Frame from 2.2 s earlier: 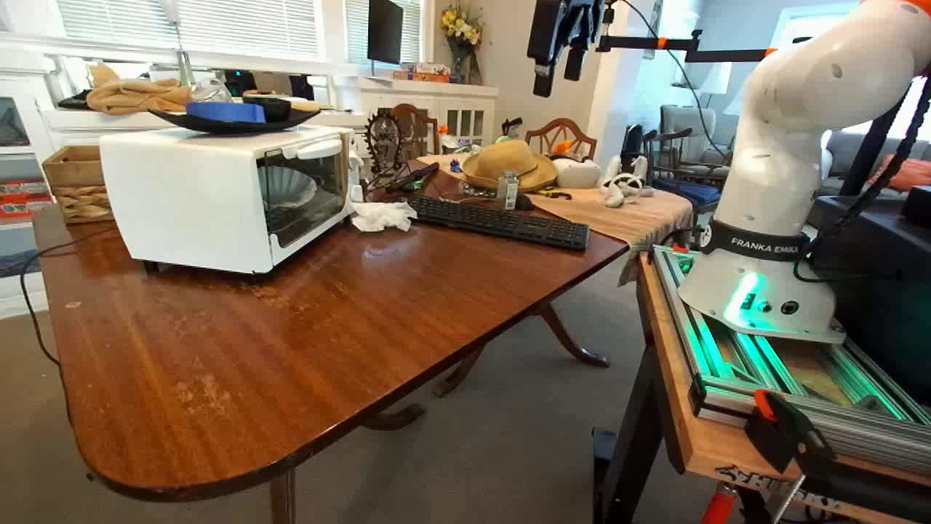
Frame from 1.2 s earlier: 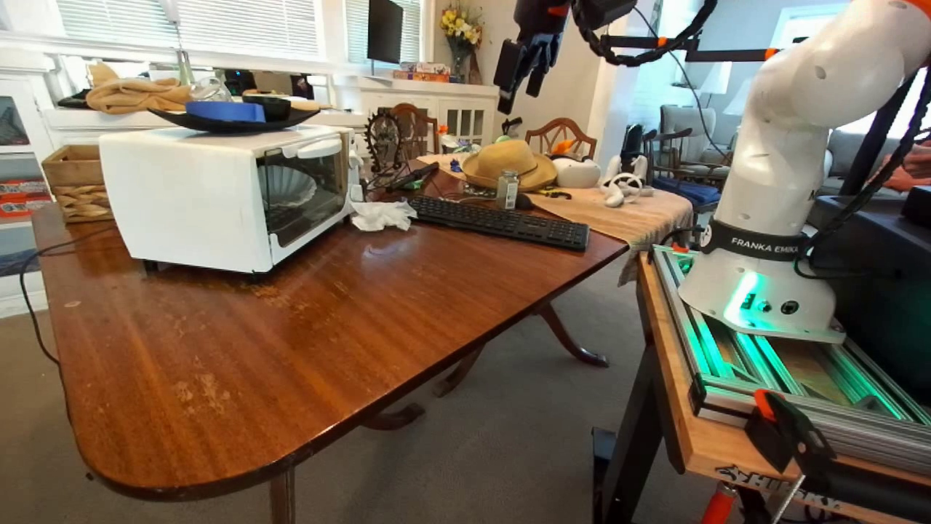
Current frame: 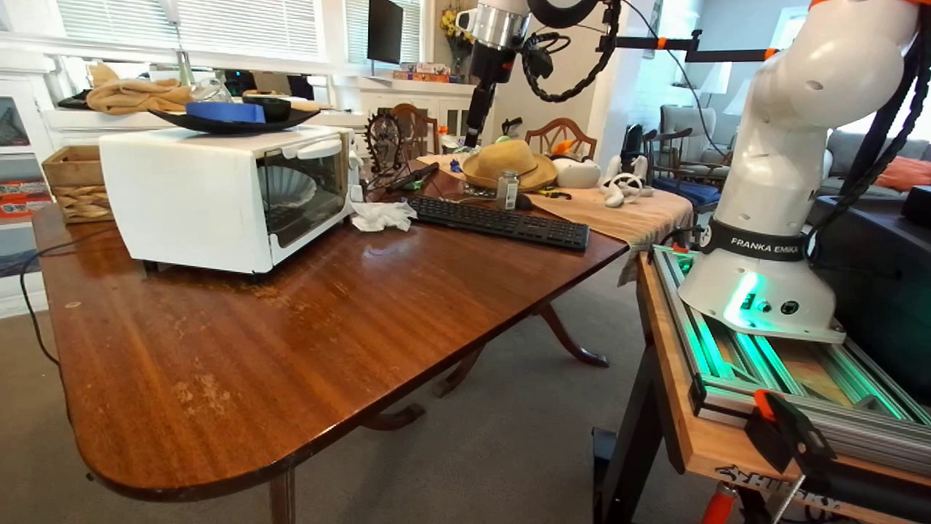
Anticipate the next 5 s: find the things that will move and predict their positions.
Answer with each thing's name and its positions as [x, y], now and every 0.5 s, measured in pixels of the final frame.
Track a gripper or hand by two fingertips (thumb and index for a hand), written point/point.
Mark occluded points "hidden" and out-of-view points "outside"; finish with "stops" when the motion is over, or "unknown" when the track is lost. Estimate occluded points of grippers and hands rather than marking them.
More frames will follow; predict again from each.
gripper: [475, 132]/[470, 146] [430, 139]/[435, 158] [383, 168]/[393, 188] [393, 184]/[398, 202] [395, 199]/[398, 212] [394, 210]/[394, 213] [395, 210]/[395, 214] [387, 195]/[389, 209] [379, 193]/[381, 211] [382, 207]/[383, 219] [384, 217]/[384, 221]

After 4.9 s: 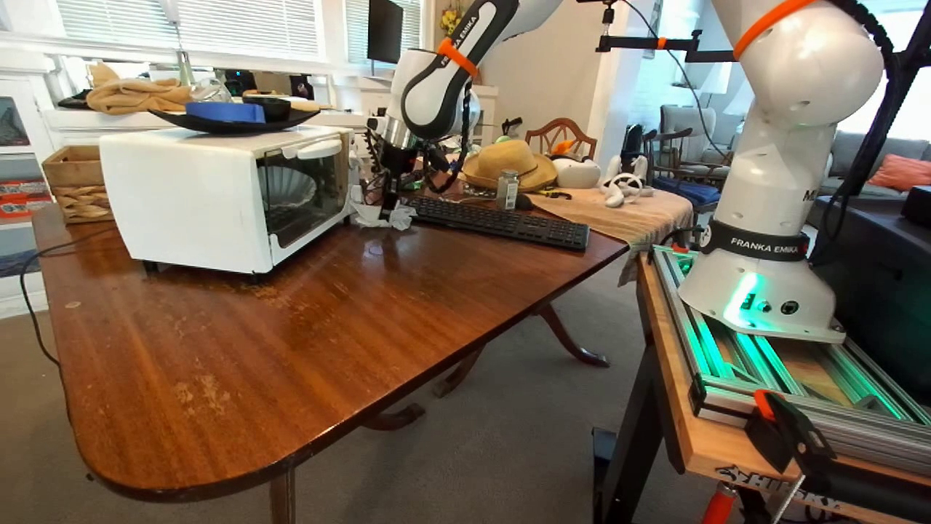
crumpled white tissue: [383, 217] [382, 194] [425, 134] [473, 108] [509, 131] [510, 164] [509, 180] stops
human hand: outside [926, 111]/[923, 122] [919, 79]/[913, 92] [921, 87]/[913, 99] outside outside outside outside outside outside outside
gripper: [383, 216]/[384, 222] [384, 197]/[384, 198] [437, 143]/[437, 143] [485, 114]/[484, 115] [514, 127]/[507, 130] [526, 116]/[505, 130] [525, 103]/[499, 123] [483, 100]/[460, 120] [467, 98]/[445, 116] [464, 110]/[431, 122] [461, 135]/[416, 135]

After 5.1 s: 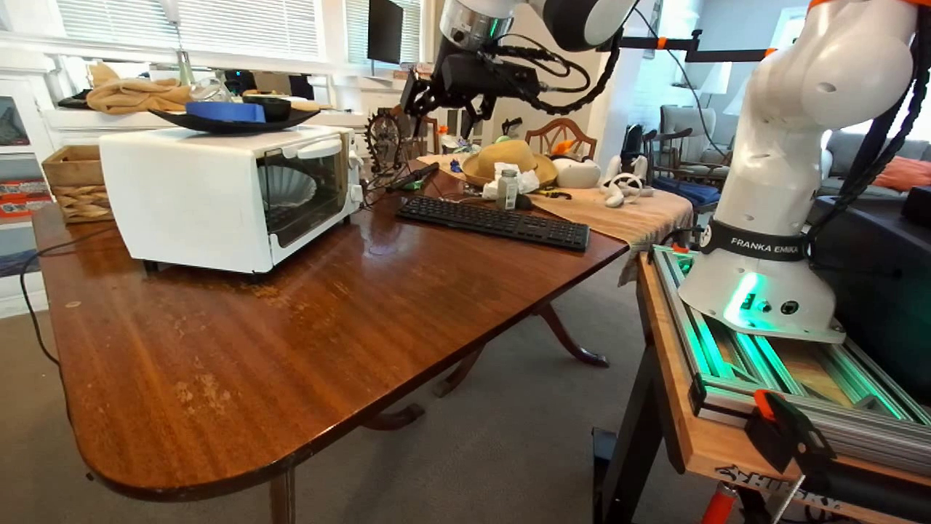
glass toaster oven door: [305, 198] [305, 198] [305, 198] [305, 198] [305, 198] [305, 198] [305, 198] [313, 202] [332, 218] [345, 234] [348, 239]
gripper: [460, 135]/[415, 133] [454, 130]/[407, 118] [449, 126]/[403, 109] [417, 133]/[373, 109] [387, 145]/[349, 124] [370, 153]/[332, 132] [367, 161]/[329, 140] [376, 174]/[336, 155] [414, 211]/[373, 197] [439, 259]/[393, 253] [430, 235]/[378, 224]

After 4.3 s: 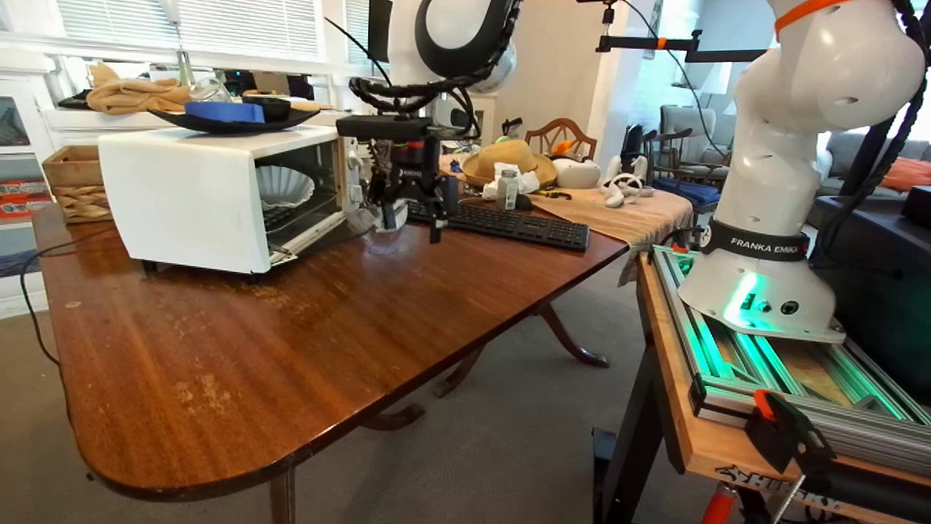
gripper: [434, 243]/[390, 234] [429, 251]/[381, 242] [454, 223]/[400, 217] [496, 177]/[447, 184] [498, 165]/[453, 174] [487, 151]/[453, 169] [434, 124]/[407, 150] [367, 150]/[346, 182] [336, 157]/[325, 194] [330, 159]/[321, 196] [336, 165]/[329, 203]

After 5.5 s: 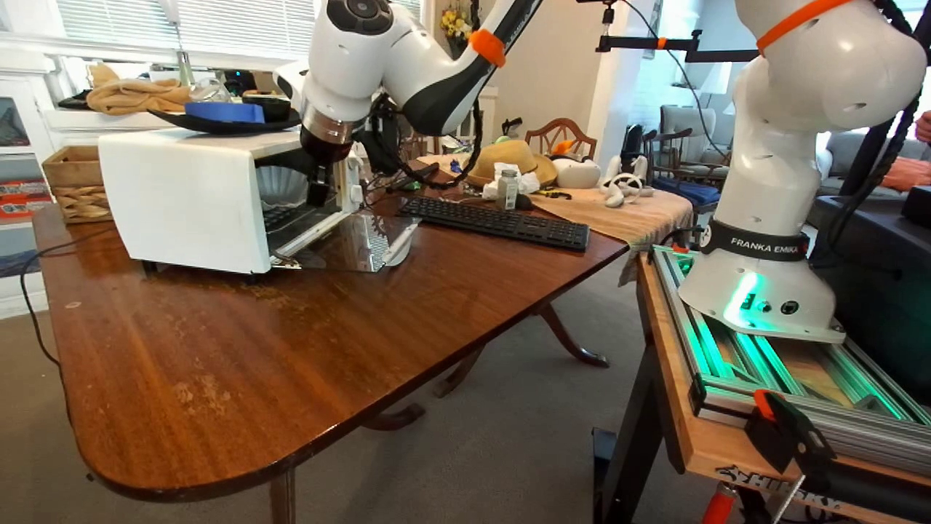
white fluted bowl: [281, 188] [279, 188] [275, 188] [279, 188] [283, 188] [308, 192] [377, 205] [461, 207] [550, 194] [620, 179] [603, 155]
gripper: [315, 164]/[312, 203] [302, 187]/[301, 221] [296, 211]/[296, 222] [295, 197]/[295, 222] [295, 211]/[295, 217] [298, 186]/[298, 187] [361, 211]/[361, 211] [464, 203]/[464, 204] [550, 176]/[550, 177] [607, 156]/[606, 157] [592, 139]/[592, 140]

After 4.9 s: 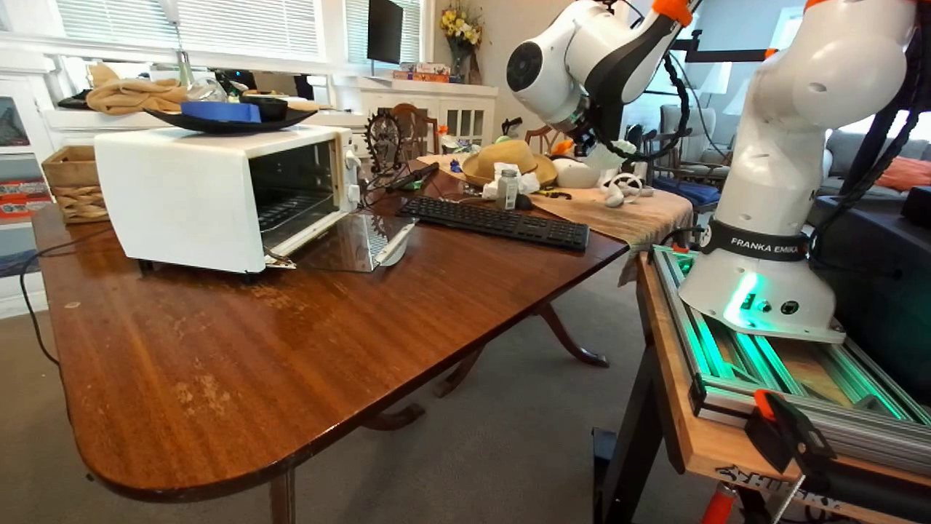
white fluted bowl: [605, 154] [590, 160] [583, 168] [581, 181] [581, 196] stops
human hand: outside [927, 114]/[922, 124] [920, 125]/[911, 137] [915, 124]/[905, 139] [910, 119]/[901, 136] outside outside outside outside outside outside
gripper: [596, 138]/[596, 139] [588, 141]/[588, 142] [586, 149]/[586, 150] [581, 173]/[581, 173] [574, 191]/[573, 194] [568, 180]/[565, 203] [554, 143]/[553, 180] [513, 94]/[513, 134] [470, 57]/[470, 102] [442, 51]/[444, 96] [418, 49]/[427, 97]

